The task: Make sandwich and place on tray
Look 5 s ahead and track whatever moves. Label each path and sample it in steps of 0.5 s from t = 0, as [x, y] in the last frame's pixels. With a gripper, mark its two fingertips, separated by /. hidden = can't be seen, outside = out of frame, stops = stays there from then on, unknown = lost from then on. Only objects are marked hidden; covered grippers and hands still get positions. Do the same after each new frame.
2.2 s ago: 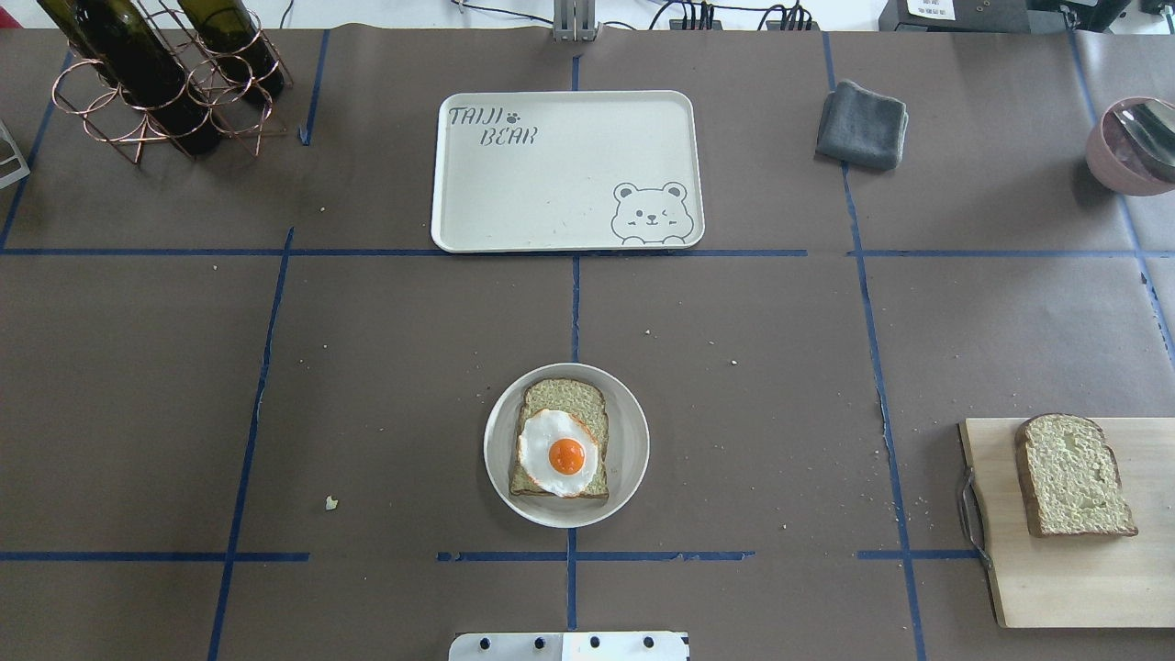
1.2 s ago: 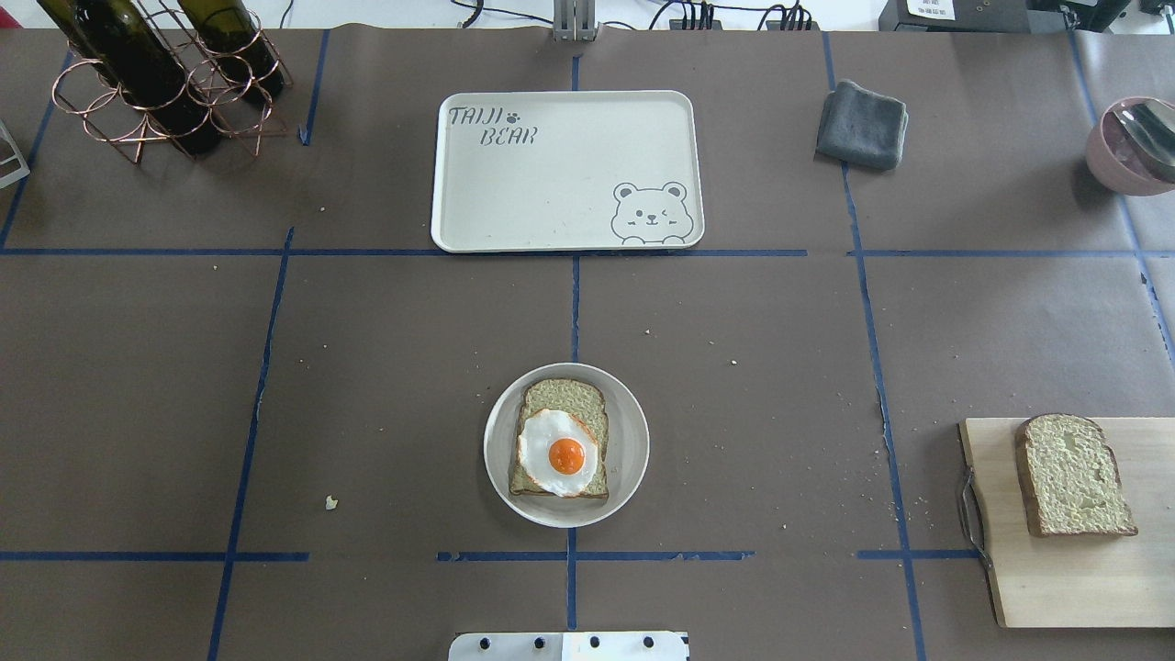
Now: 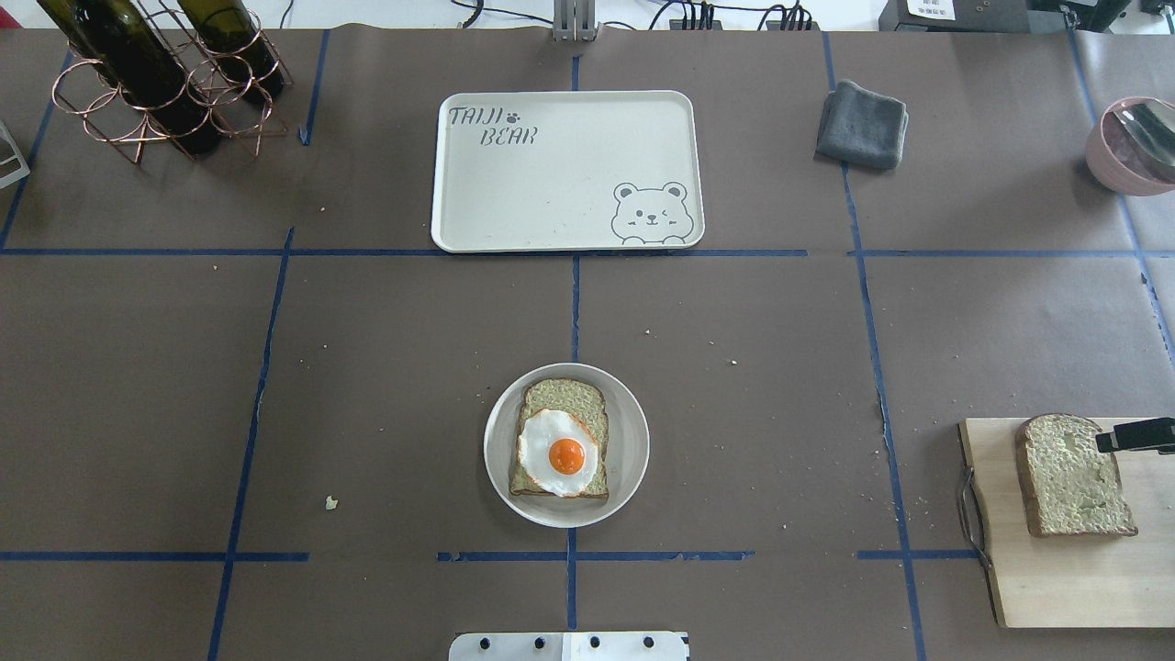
plain bread slice: [1074, 476] [1074, 476] [1074, 476] [1067, 478] [1023, 463] [853, 423] [711, 424] [622, 430] [554, 437] stops
robot's right gripper: [1100, 443]/[1155, 444] [1087, 457]/[1128, 461] [1088, 462]/[1106, 463] [1093, 464]/[1097, 464] [1057, 450]/[1060, 450] [896, 404]/[899, 405] [689, 412]/[692, 413] [606, 417]/[610, 417] [595, 423]/[599, 424] [596, 432]/[600, 433] [589, 429]/[609, 433]

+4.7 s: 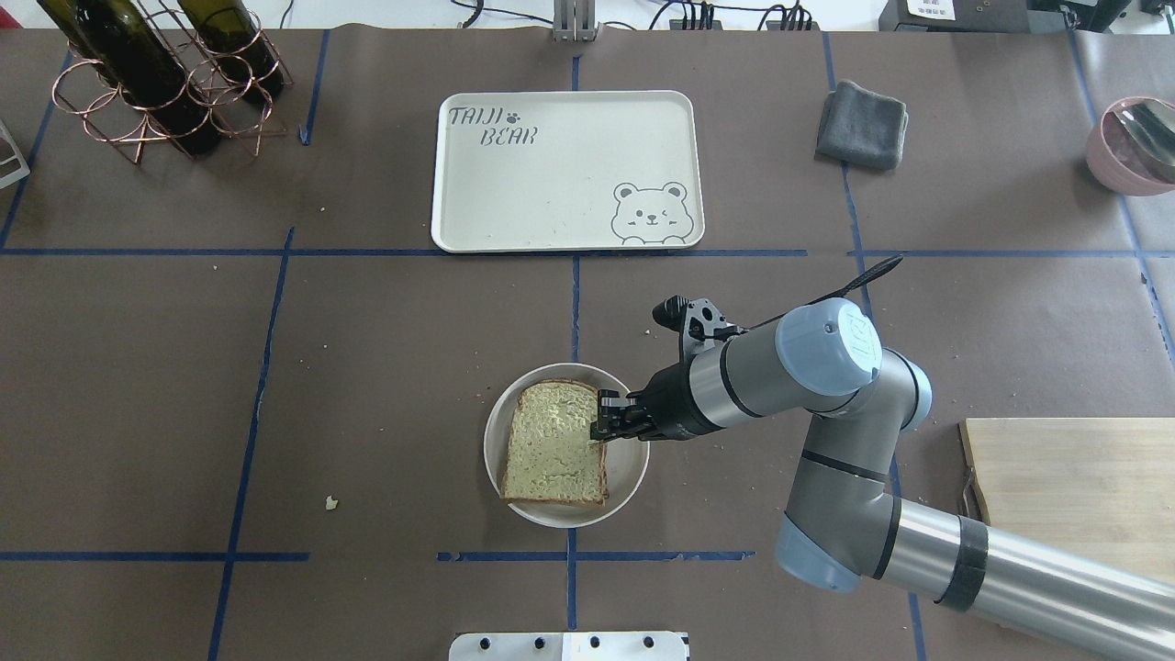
robot's left gripper: outside outside outside [172, 336]/[221, 326] [366, 412]/[414, 398] [454, 433]/[476, 429] [471, 457]/[490, 453] [487, 463]/[504, 460] [493, 464]/[505, 462] [497, 465]/[507, 463] [512, 453]/[516, 451]
robot's right gripper: [596, 432]/[601, 433] [581, 419]/[626, 430] [670, 367]/[724, 387] [798, 327]/[850, 354] [833, 327]/[884, 353] stops

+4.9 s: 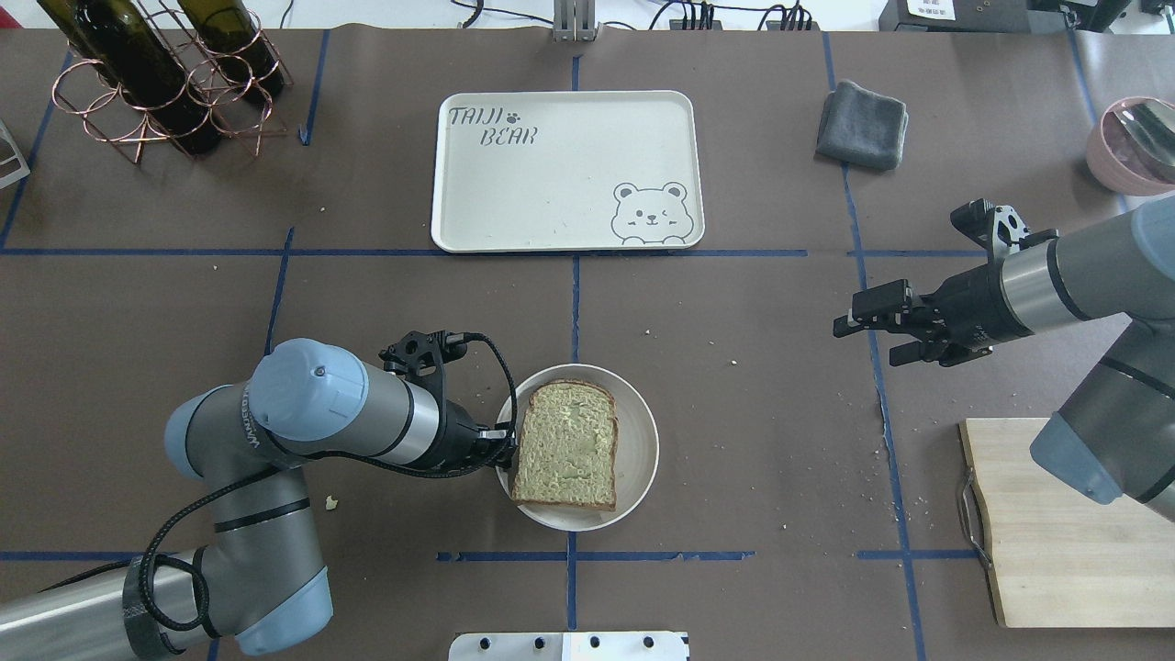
plain bread slice: [564, 446] [582, 356] [595, 232] [584, 168] [572, 157] stops
round white plate: [576, 446] [589, 357] [596, 235] [583, 171] [573, 158] stops
bread slice with fried egg: [569, 442] [584, 356] [596, 235] [585, 172] [574, 160] stops
robot's left gripper: [508, 460]/[512, 459] [530, 382]/[533, 379] [558, 265]/[560, 262] [547, 217]/[548, 213] [538, 212]/[539, 209] [526, 216]/[540, 194] [445, 215]/[463, 194] [191, 258]/[219, 252] outside outside outside
robot's right gripper: [836, 331]/[887, 357] [838, 332]/[889, 358] [849, 335]/[899, 361] [856, 336]/[906, 362] [857, 337]/[907, 363] [858, 338]/[908, 363] [865, 328]/[915, 355] [993, 286]/[1043, 312] [1172, 276]/outside outside outside

